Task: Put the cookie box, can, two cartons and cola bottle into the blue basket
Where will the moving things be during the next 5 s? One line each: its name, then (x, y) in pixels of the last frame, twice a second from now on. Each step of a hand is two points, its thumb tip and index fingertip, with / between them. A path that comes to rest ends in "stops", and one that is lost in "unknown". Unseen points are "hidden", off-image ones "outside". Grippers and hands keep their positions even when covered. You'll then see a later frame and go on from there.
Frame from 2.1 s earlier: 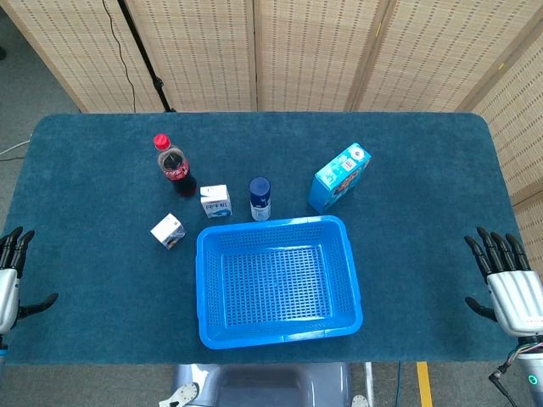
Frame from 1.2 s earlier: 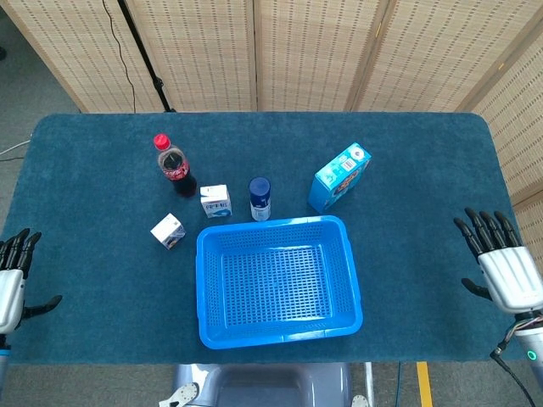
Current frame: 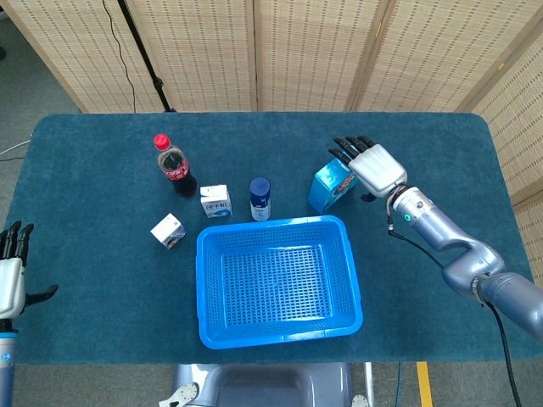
blue cookie box: (339, 177) (333, 176) (326, 168) (346, 181) (298, 238) (298, 258) (327, 264) (327, 266) (315, 268) (311, 277) (311, 277)
left robot hand: (57, 287)/(32, 226) (56, 287)/(30, 226) (58, 287)/(33, 226) (61, 289)/(39, 227) (64, 289)/(43, 228) (64, 289)/(42, 228) (69, 292)/(50, 230) stops
right robot hand: (362, 198)/(330, 151) (339, 183)/(318, 157) (338, 174)/(318, 150) (361, 192)/(342, 169) (305, 256)/(283, 243) (311, 273)/(280, 268) (336, 279)/(308, 273) (336, 282)/(308, 274) (335, 278)/(299, 263) (367, 240)/(332, 209) (386, 212)/(363, 154)

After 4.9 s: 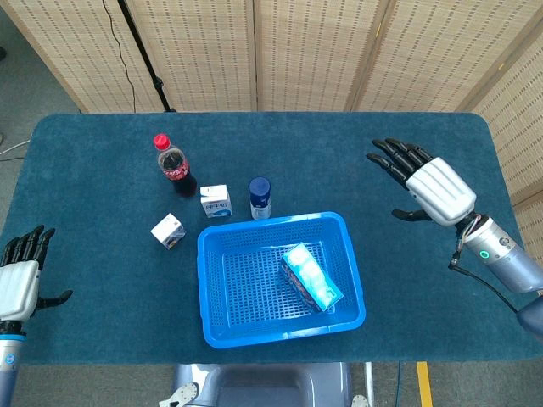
blue-capped can: (260, 199) (260, 199) (260, 199) (260, 199) (260, 199) (268, 198) (289, 198) (309, 203) (316, 217) (319, 228) (321, 236)
right robot hand: (394, 212)/(368, 155) (356, 215)/(342, 148) (305, 211)/(289, 150) (271, 208)/(257, 157) (258, 204)/(251, 169) (267, 202)/(261, 173) (292, 204)/(285, 173) (311, 211)/(304, 181) (316, 224)/(311, 197) (321, 235)/(312, 209) (329, 236)/(312, 203)

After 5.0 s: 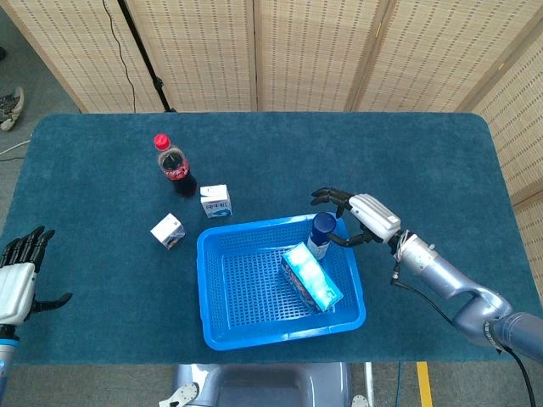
white and purple carton: (168, 231) (168, 231) (168, 231) (168, 231) (168, 231) (168, 232) (165, 232) (157, 228) (188, 249) (238, 285) (267, 307)
left robot hand: (70, 294)/(53, 231) (81, 285)/(67, 222) (119, 268)/(117, 204) (159, 258)/(158, 198) (179, 257)/(178, 200) (177, 252)/(177, 211) (174, 244)/(175, 222) (164, 236)/(163, 217) (193, 259)/(196, 241) (240, 295)/(249, 280) (267, 319)/(285, 299)
right robot hand: (329, 236)/(312, 203) (360, 230)/(344, 192) (418, 251)/(409, 205) (438, 275)/(431, 231) (462, 262)/(463, 220) (463, 264)/(465, 222) (460, 265)/(462, 223) (459, 265)/(460, 225) (456, 266)/(456, 225) (459, 265)/(460, 224) (461, 264)/(463, 223)

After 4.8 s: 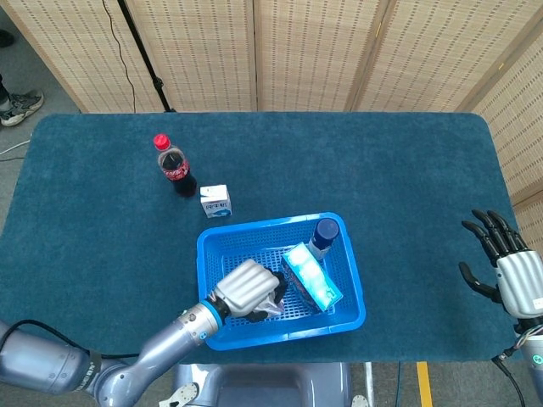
white and purple carton: (265, 304) (271, 312) (273, 316) stops
white and blue milk carton: (216, 201) (216, 201) (216, 201) (216, 201) (216, 201) (216, 201) (216, 201) (216, 200) (223, 197) (241, 204) (241, 247)
left robot hand: (266, 315)/(277, 301) (269, 325)/(297, 295) (266, 321)/(300, 280) (239, 288)/(270, 239) (202, 235)/(224, 180) (195, 214)/(211, 161) (208, 217)/(226, 166) (216, 212)/(229, 177) (226, 204)/(235, 183) (241, 213)/(254, 193) (237, 256)/(256, 237)

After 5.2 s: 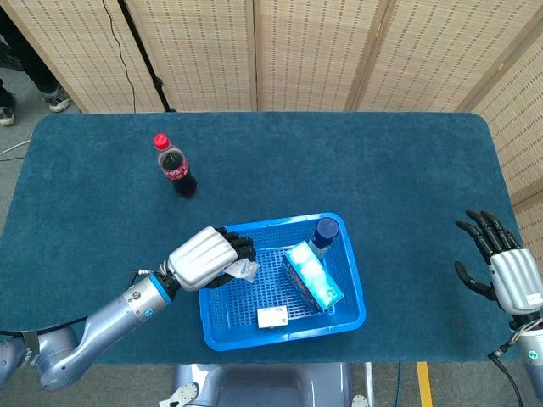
white and blue milk carton: (236, 269) (251, 284) (259, 290) stops
cola bottle: (176, 167) (176, 167) (176, 167) (176, 167) (176, 167) (176, 167) (177, 167) (181, 166) (183, 163) (201, 170) (222, 220)
left robot hand: (232, 276)/(252, 259) (245, 293)/(266, 275) (249, 303)/(285, 259) (235, 293)/(271, 236) (150, 237)/(142, 166) (126, 201)/(98, 140) (154, 189)/(133, 137) (181, 185)/(172, 144) (189, 180)/(181, 142) (205, 189)/(205, 141) (224, 240)/(235, 189)
right robot hand: (457, 263)/(457, 223) (454, 265)/(454, 225) (454, 265)/(453, 226) (453, 266)/(452, 226) (451, 266)/(450, 226) (451, 278)/(456, 220) stops

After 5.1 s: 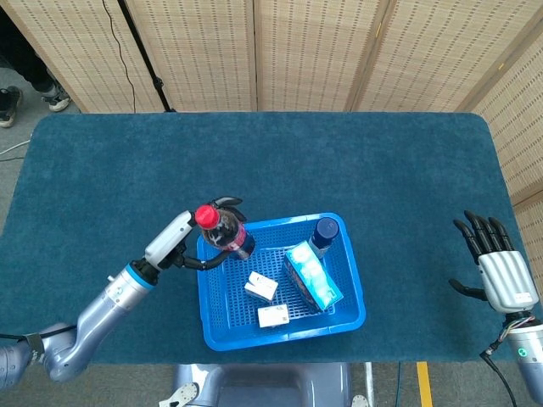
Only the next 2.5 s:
cola bottle: (227, 232) (232, 239) (240, 241) (241, 247) (236, 247) (268, 254)
left robot hand: (228, 252)/(241, 201) (234, 258)/(245, 210) (242, 259)/(253, 214) (243, 262)/(256, 221) (238, 266)/(249, 212) (231, 266)/(244, 212)

